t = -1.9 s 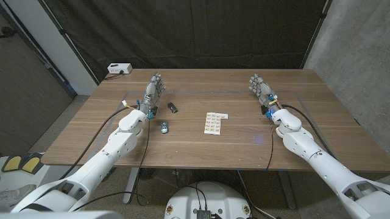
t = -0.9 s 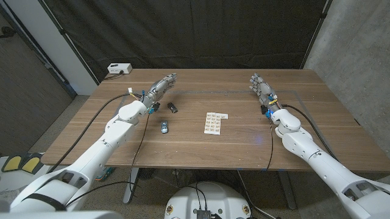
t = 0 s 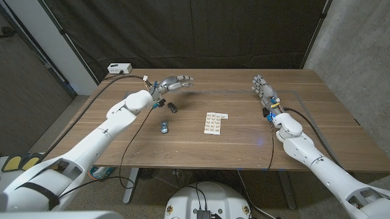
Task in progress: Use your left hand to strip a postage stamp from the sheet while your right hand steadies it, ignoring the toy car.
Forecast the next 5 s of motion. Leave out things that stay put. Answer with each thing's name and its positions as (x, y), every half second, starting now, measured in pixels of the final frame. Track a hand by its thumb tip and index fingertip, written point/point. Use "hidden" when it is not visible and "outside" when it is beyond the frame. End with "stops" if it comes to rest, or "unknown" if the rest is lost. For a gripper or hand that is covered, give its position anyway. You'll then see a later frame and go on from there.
left hand: (188, 85)/(193, 78) (192, 91)/(196, 84) (197, 97)/(198, 90) (199, 102)/(201, 95) (199, 106)/(202, 100) (202, 109)/(207, 105) (205, 112)/(211, 108) (206, 114)/(213, 111) (208, 115)/(215, 112) stops

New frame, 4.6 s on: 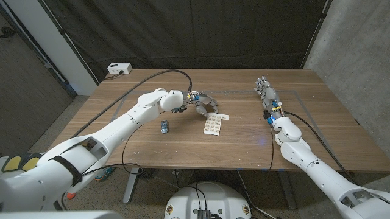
white postage stamp sheet: (214, 123) (210, 123) (206, 123) (203, 123) stops
left hand: (209, 116)/(217, 113) (209, 116)/(215, 113) (210, 116)/(213, 114) (210, 114)/(211, 111) (208, 109)/(207, 106) (202, 108)/(206, 102) (197, 112)/(203, 105) (195, 113)/(202, 108) (196, 114)/(202, 109) stops

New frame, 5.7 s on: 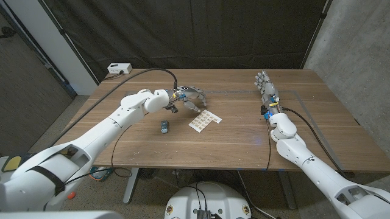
white postage stamp sheet: (204, 120) (204, 120) (204, 120) (202, 120) (199, 120) (196, 118) (193, 116) (191, 112) (194, 110) (194, 114) (194, 114)
left hand: (200, 111)/(206, 106) (201, 113)/(206, 109) (200, 115)/(206, 111) (200, 115)/(206, 112) (200, 113)/(206, 112) (199, 112)/(205, 112) (197, 111)/(201, 111) (196, 106)/(199, 106) (195, 96)/(200, 95) (195, 89)/(202, 88) (195, 85)/(201, 85)

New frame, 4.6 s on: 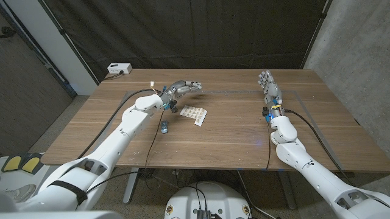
white postage stamp sheet: (194, 114) (194, 114) (194, 114) (194, 114) (194, 114) (194, 114) (194, 114) (194, 114) (194, 112) (192, 108) (193, 105)
left hand: (196, 89)/(202, 87) (194, 84)/(200, 84) (196, 99)/(196, 95) (185, 102)/(182, 95) (185, 104)/(182, 97) (186, 106)/(182, 99) (188, 108)/(186, 101) (191, 110)/(189, 103) (191, 109)/(191, 103) (190, 106)/(192, 102) (190, 102)/(191, 98)
right hand: (269, 77)/(268, 70) (269, 77)/(268, 70) (269, 78)/(266, 71) (270, 80)/(268, 72) (270, 81)/(268, 73) (271, 82)/(269, 74) (271, 82)/(270, 75) (273, 83)/(272, 76) (276, 84)/(275, 76) stops

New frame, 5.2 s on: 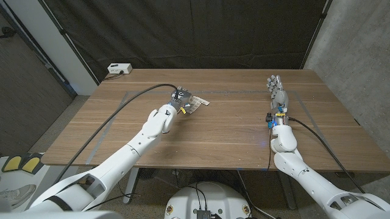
white postage stamp sheet: (194, 104) (203, 104) (203, 104) (203, 104) (203, 104) (203, 104) (203, 104) (203, 104) (203, 104) (204, 103) (206, 101)
left hand: (190, 100)/(191, 96) (194, 94)/(193, 84) (194, 74)/(192, 69) (198, 76)/(198, 68) (197, 88)/(199, 81) (196, 99)/(200, 94) (198, 98)/(204, 93) stops

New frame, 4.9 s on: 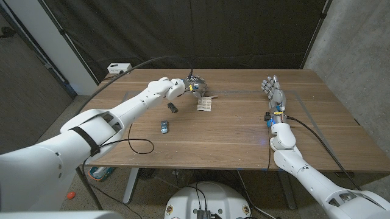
white postage stamp sheet: (205, 102) (211, 96) (216, 85) (221, 80) (225, 77) (228, 76) (230, 77) (233, 78) stops
left hand: (201, 98)/(204, 96) (204, 90)/(205, 87) (206, 83)/(208, 80) (212, 81)/(213, 78) (216, 80)/(217, 77) (218, 78)/(220, 75) (219, 77)/(222, 73) (222, 77)/(225, 73) stops
right hand: (275, 83)/(274, 76) (274, 83)/(273, 75) (271, 83)/(270, 75) (269, 83)/(267, 74) (263, 82)/(263, 71) (255, 77)/(257, 66) (247, 74)/(250, 64) (238, 74)/(241, 64) (233, 77)/(236, 67) (230, 80)/(234, 70) (228, 82)/(231, 72)

